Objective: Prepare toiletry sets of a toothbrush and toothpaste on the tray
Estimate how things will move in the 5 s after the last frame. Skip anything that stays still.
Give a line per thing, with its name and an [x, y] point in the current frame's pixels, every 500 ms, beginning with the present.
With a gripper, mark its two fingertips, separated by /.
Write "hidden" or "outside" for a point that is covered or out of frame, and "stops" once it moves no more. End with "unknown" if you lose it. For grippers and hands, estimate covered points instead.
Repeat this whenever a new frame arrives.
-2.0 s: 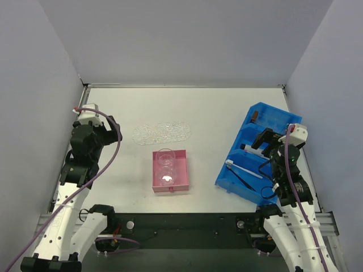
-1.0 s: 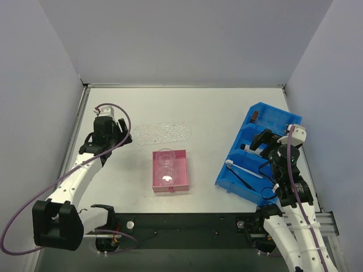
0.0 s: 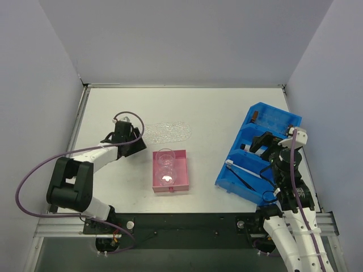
clear plastic cup: [166, 160] [166, 160] [166, 160] [166, 160] [166, 160] [166, 160] [166, 160] [167, 160] [169, 161] [170, 158] [171, 146]
robot's left gripper: [135, 151]/[145, 146] [137, 147]/[149, 142] [138, 143]/[150, 138] [139, 142]/[151, 137] [142, 141]/[155, 141] [150, 158]/[159, 161] [153, 156]/[161, 158] [156, 157]/[162, 159] [161, 157]/[161, 157] [162, 155]/[162, 155] [161, 143]/[161, 143]

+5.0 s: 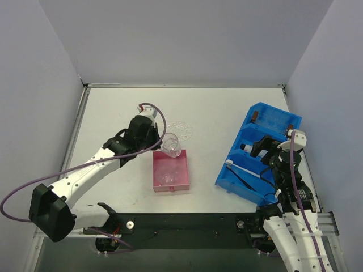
clear plastic cup: [171, 145] [143, 128] [128, 118] [133, 122] [134, 125] stops
robot's left gripper: [160, 141]/[160, 141] [122, 106]/[122, 106] [117, 115]/[117, 115] [123, 119]/[123, 119] [125, 124]/[125, 124] stops

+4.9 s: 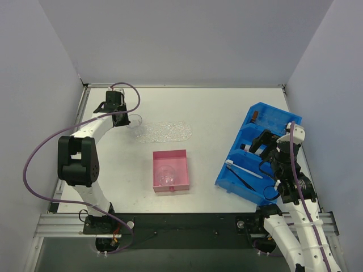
clear holder with brown ends: [272, 122] [272, 122] [272, 122] [272, 122] [272, 122] [272, 122] [272, 122] [272, 122] [272, 121] [270, 118] [261, 111]
robot's left gripper: [124, 123]/[126, 123] [123, 123]/[124, 123] [121, 123]/[126, 123] [119, 118]/[128, 117] [115, 110]/[128, 109] [116, 108]/[129, 108] [118, 108]/[131, 108] [118, 108]/[131, 108] [117, 108]/[131, 108] [116, 107]/[130, 107] [122, 105]/[136, 107]
robot's right gripper: [254, 140]/[273, 148] [253, 140]/[273, 148] [253, 140]/[273, 148] [253, 140]/[273, 148] [253, 115]/[273, 121] [250, 106]/[265, 110] [251, 114]/[263, 118] [250, 119]/[261, 122] [251, 119]/[258, 121] [251, 112]/[258, 113] [243, 104]/[251, 105]

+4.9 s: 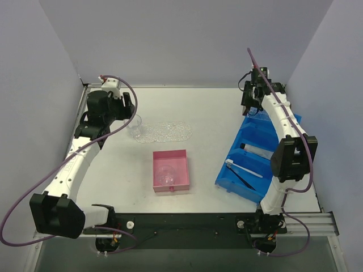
clear holder with brown ends: [265, 112] [236, 110] [208, 115] [189, 123] [185, 125] stops
robot's left gripper: [121, 106]/[134, 106] [120, 105]/[134, 106] [98, 105]/[112, 103] [100, 105]/[114, 103] [100, 105]/[114, 103] [100, 106]/[114, 103] [101, 106]/[115, 103] [101, 106]/[115, 103] [101, 106]/[115, 103] [102, 106]/[115, 103] [104, 105]/[118, 103]
robot's right gripper: [245, 105]/[253, 106] [224, 99]/[232, 100] [183, 108]/[191, 108] [170, 116]/[177, 117] [168, 121]/[176, 121] [164, 123]/[171, 124] [165, 123]/[172, 123] [163, 123]/[172, 123] [161, 122]/[171, 123] [162, 113]/[173, 112] [201, 116]/[210, 116]

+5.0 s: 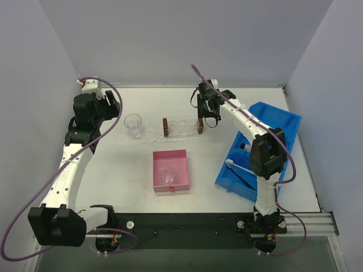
clear holder with brown ends: [183, 127] [183, 127] [183, 127] [183, 127] [182, 126] [178, 128] [172, 129] [168, 129] [166, 129] stops
robot's right gripper: [202, 117]/[211, 116] [200, 122]/[208, 121] [199, 123]/[206, 123] [200, 124]/[204, 123] [199, 124]/[202, 124] [194, 127]/[198, 126] [188, 125]/[192, 125] [185, 127]/[189, 127] [181, 127]/[185, 127] stops

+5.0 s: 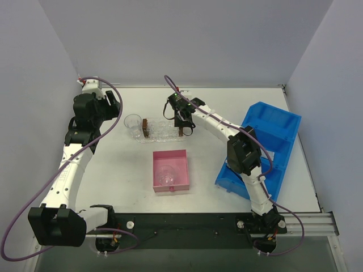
clear plastic cup: [166, 175] [166, 175] [166, 175] [166, 175] [166, 175] [166, 175] [166, 175] [166, 175] [174, 159] [188, 133] [196, 118]
robot's right gripper: [179, 126]/[183, 126] [177, 126]/[181, 126] [176, 126]/[182, 126] [173, 125]/[185, 125] [184, 116]/[197, 115] [166, 168]/[174, 163] [171, 169]/[176, 166] [173, 171]/[174, 170] [172, 167]/[174, 166] [202, 127]/[203, 126] [205, 118]/[207, 118]

